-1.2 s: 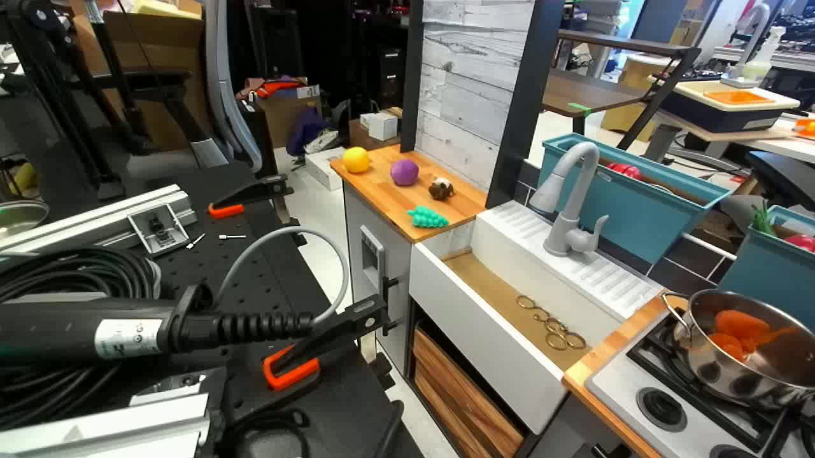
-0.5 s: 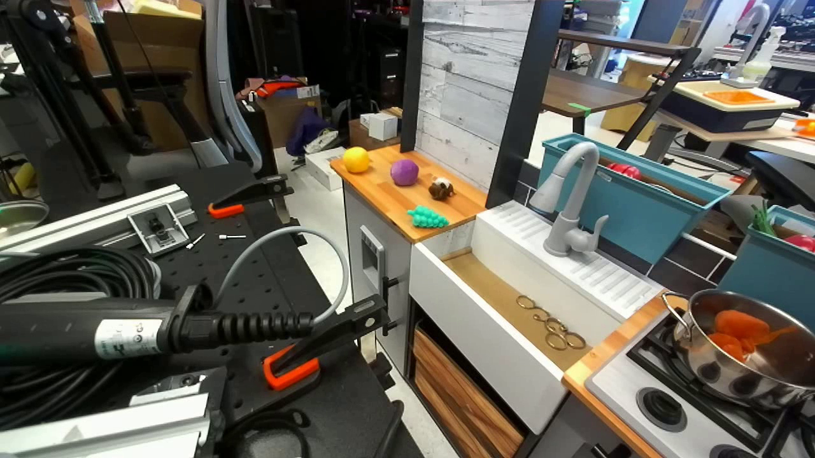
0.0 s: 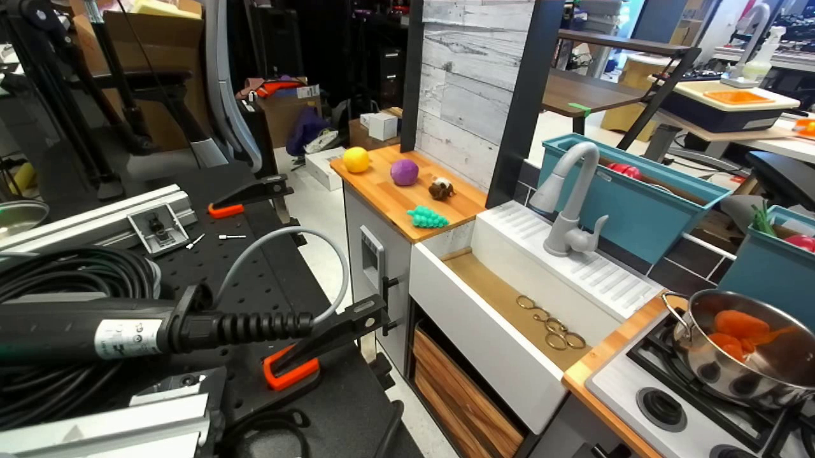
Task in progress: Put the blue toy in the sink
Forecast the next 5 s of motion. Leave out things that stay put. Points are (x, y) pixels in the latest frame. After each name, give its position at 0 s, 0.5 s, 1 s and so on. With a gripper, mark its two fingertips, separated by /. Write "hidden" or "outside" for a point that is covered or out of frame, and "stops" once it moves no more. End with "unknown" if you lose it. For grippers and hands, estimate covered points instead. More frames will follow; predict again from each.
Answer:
teal toy grapes: (428, 219) (428, 219) (428, 219) (428, 219) (428, 219) (428, 219) (429, 225) (430, 231) (430, 238) (458, 253) (464, 261)
gripper: outside (390, 82)/(392, 76) (395, 160)/(406, 150) (397, 188)/(414, 178) (412, 208)/(430, 197) (420, 218)/(437, 207) (420, 230)/(436, 219) (430, 235)/(437, 231) (435, 255)/(442, 250) (463, 274)/(470, 269) (472, 278)/(479, 273)

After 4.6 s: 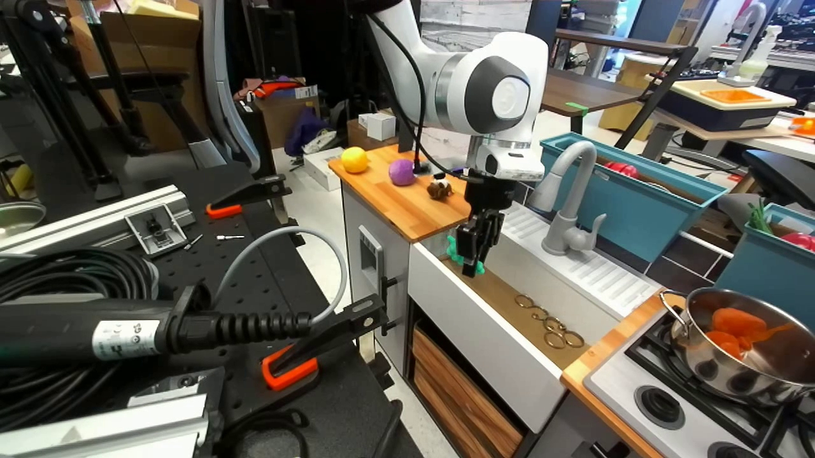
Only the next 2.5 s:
gripper: (467, 275)/(475, 270) (472, 279)/(479, 273) (465, 291)/(472, 285) (463, 286)/(473, 277) (458, 265)/(471, 249) (455, 199)/(461, 182)

